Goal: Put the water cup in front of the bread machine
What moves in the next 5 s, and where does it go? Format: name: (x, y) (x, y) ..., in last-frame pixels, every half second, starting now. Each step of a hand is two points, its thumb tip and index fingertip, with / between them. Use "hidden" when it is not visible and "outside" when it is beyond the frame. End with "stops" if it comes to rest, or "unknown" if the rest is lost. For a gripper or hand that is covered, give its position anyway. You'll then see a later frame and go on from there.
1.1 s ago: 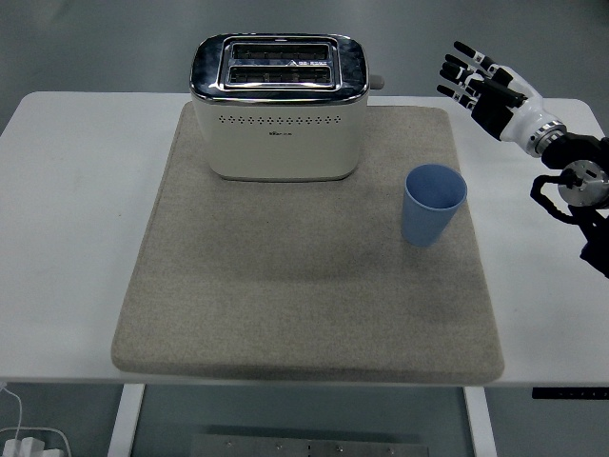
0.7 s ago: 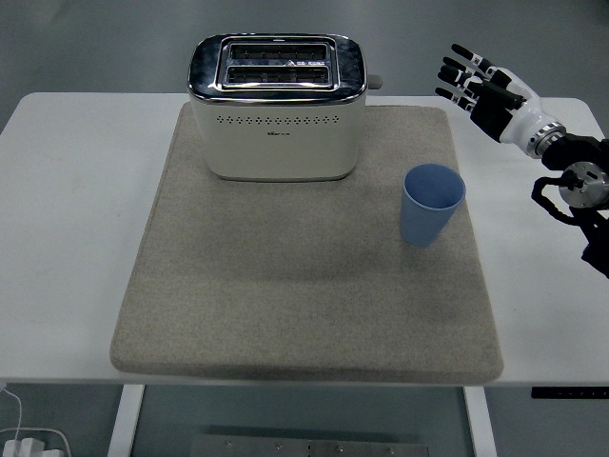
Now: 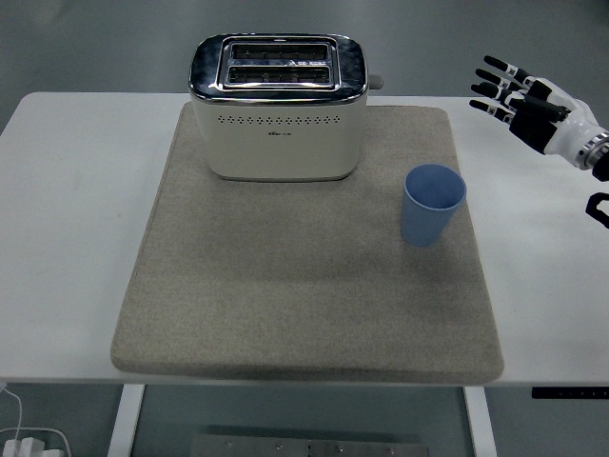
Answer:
blue plastic cup: (431, 204) (431, 204) (431, 204) (422, 207) (415, 210) (411, 209) (407, 208) (369, 190) (314, 172) (273, 183) (276, 193)
black and white robot hand: (510, 103)/(485, 59) (560, 136)/(529, 81) (504, 184)/(493, 132) (452, 216)/(437, 160) (425, 220)/(411, 163) (411, 222)/(398, 164) (401, 219)/(389, 164) (362, 200)/(350, 145) (306, 182)/(293, 125) (258, 194)/(254, 138) (261, 204)/(259, 149)

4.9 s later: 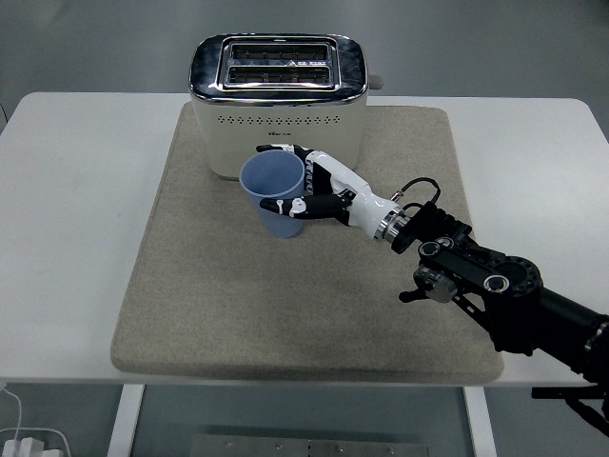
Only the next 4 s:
blue plastic cup: (275, 191) (278, 197) (279, 203) (283, 210) stops
black and white robot hand: (261, 203)/(258, 148) (264, 207)/(261, 152) (264, 207)/(263, 148) (261, 211)/(257, 149) (269, 195)/(266, 133) (295, 182)/(288, 120) (345, 177)/(334, 114) (411, 152)/(414, 101) (438, 112)/(431, 65)

